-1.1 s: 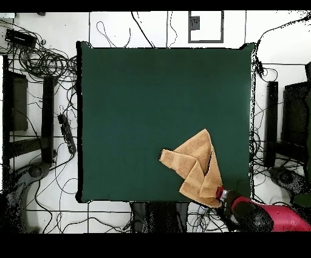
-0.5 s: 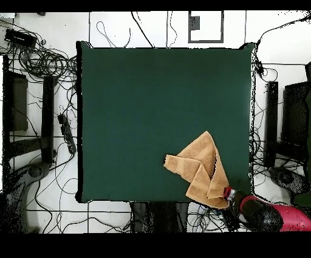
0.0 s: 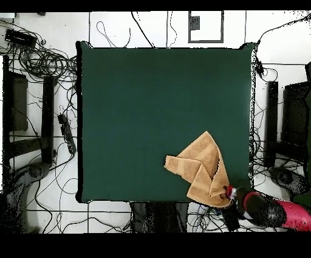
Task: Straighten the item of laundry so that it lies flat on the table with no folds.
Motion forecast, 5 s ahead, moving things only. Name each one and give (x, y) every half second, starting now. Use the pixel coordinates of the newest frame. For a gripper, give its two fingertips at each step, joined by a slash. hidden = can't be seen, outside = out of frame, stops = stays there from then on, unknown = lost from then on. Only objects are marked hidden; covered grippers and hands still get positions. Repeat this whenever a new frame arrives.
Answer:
gripper: (227, 186)/(229, 187) (223, 185)/(231, 187) (227, 186)/(235, 188) (235, 188)/(244, 190) (228, 180)/(238, 181) (206, 170)/(216, 173) (198, 166)/(208, 170) (199, 164)/(208, 169) (197, 162)/(205, 168) (193, 159)/(201, 165) (184, 156)/(191, 162)

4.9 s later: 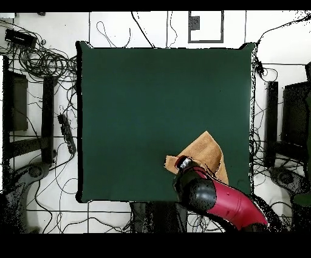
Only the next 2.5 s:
gripper: (187, 157)/(195, 163) (181, 154)/(188, 161) (183, 153)/(189, 160) (194, 155)/(200, 162) (186, 153)/(191, 160) (179, 152)/(184, 159)

